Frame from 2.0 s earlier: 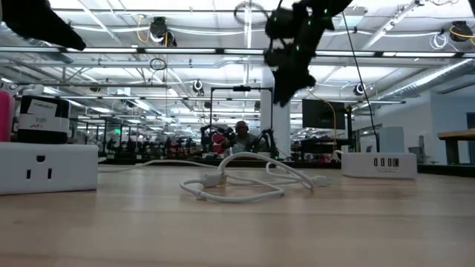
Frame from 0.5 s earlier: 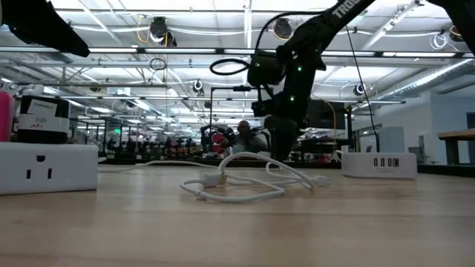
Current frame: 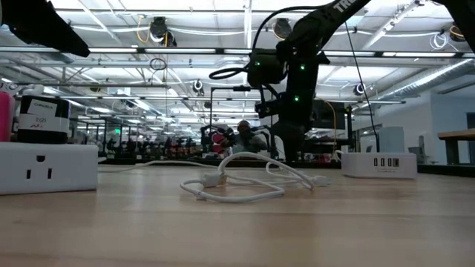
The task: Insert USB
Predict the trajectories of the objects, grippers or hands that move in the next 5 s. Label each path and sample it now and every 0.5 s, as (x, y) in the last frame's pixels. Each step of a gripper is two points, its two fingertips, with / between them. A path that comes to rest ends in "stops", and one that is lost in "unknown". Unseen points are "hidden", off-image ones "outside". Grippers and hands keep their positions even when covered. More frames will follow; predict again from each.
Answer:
white USB cable: (182, 163) (182, 163) (180, 160) (178, 157) (160, 133) (130, 90) (104, 55) (114, 67) (136, 77) (140, 79) (137, 78)
robot's left gripper: (88, 42)/(85, 36) (87, 42)/(85, 37) (87, 42)/(85, 37) (94, 38)/(93, 33) (100, 2)/(100, 2) (96, 6)/(96, 6) outside outside outside outside outside
robot's right gripper: (288, 161)/(293, 155) (282, 160)/(288, 154) (278, 173)/(284, 168) (271, 169)/(271, 169) (235, 105)/(235, 105) (204, 39)/(204, 39) outside outside outside outside outside

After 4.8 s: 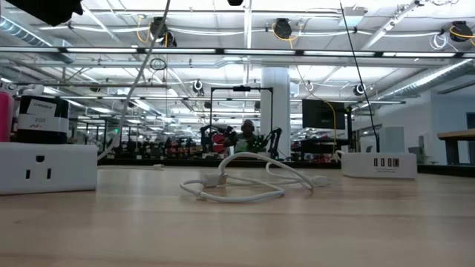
white USB cable: (140, 78) (133, 78) (127, 75) (125, 72) (125, 70) (123, 70) (116, 70) (109, 67) (90, 60) (62, 64) (102, 86)
robot's left gripper: outside outside outside outside outside outside outside (172, 7)/outside outside outside (105, 26)/(93, 11)
robot's right gripper: outside outside outside (203, 4)/(209, 13) outside/(198, 5) (189, 3)/(189, 4) (180, 19)/(180, 19) (189, 3)/(189, 3) (200, 15)/(200, 15) (182, 38)/(182, 38) (153, 8)/(153, 8)

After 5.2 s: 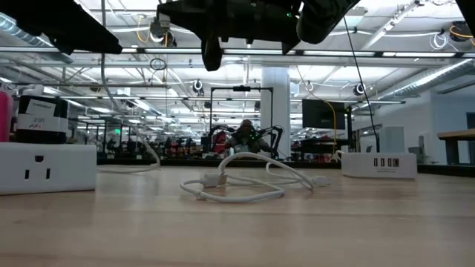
white USB cable: (115, 93) (85, 59) (69, 67) (63, 67) (61, 68) (62, 69) (64, 71) (67, 73) (69, 76) (71, 76) (75, 79)
black USB charger with white label: (43, 119) (43, 119) (43, 119) (42, 119) (39, 119) (39, 120) (45, 122) (49, 123) (52, 124) (56, 124) (60, 124)
robot's left gripper: (119, 38)/(115, 30) (125, 16)/(127, 12) outside outside stops
robot's right gripper: (158, 6)/(158, 6) (154, 7)/(154, 7) (99, 34)/(99, 34) (26, 56)/(26, 56) (31, 69)/(31, 69) (38, 92)/(38, 92) (49, 118)/(49, 118) (58, 129)/(58, 129) (59, 137)/(63, 139) (52, 118)/(57, 125) (62, 92)/(66, 107)

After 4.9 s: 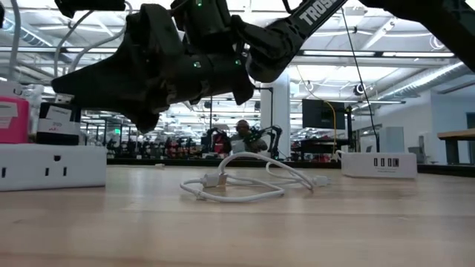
white USB cable: (73, 76) (83, 90) (89, 111) (88, 121) (92, 135) (105, 155) (109, 157) (113, 159) (115, 159) (119, 162) (119, 162)
robot's left gripper: outside outside outside outside outside outside outside outside outside outside (121, 5)/outside
robot's right gripper: (59, 93)/(64, 107) (63, 87)/(68, 103) (68, 83)/(75, 105) (64, 61)/(71, 86) (59, 69)/(67, 87) (99, 73)/(99, 98) (153, 154)/(163, 170) (145, 146)/(162, 158) (150, 174)/(164, 178) (146, 126)/(146, 126) (185, 127)/(189, 130)

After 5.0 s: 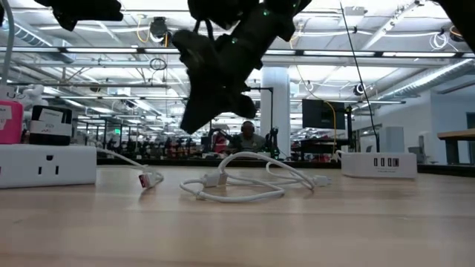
white USB cable: (119, 162) (120, 162) (122, 163) (123, 163) (141, 168) (141, 168) (122, 145) (102, 121) (94, 115) (80, 133) (73, 96)
robot's left gripper: (121, 5)/outside (120, 6)/outside (113, 11)/outside (111, 12)/(104, 1) (111, 12)/(105, 1) (111, 12)/(105, 1) (111, 14)/(105, 3) outside outside outside outside
robot's right gripper: (185, 127)/(189, 130) (150, 148)/(171, 158) (151, 172)/(175, 181) (170, 183)/(188, 187) (200, 140)/(218, 142) (206, 180)/(224, 178) (207, 173)/(208, 173) (153, 101)/(153, 101) (120, 82)/(120, 82) (87, 126)/(87, 126) (92, 58)/(92, 58)

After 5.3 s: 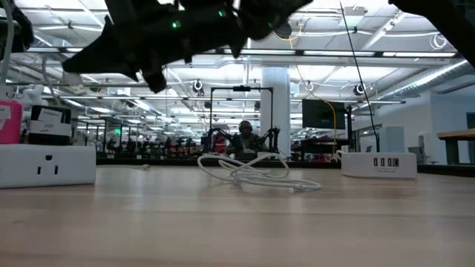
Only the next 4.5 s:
white USB cable: (63, 100) (65, 78) (76, 67) (56, 65) (62, 63) (68, 61) (73, 60) (72, 63) stops
robot's right gripper: (69, 64)/(69, 64) (94, 16)/(94, 16) outside outside outside outside outside outside outside outside

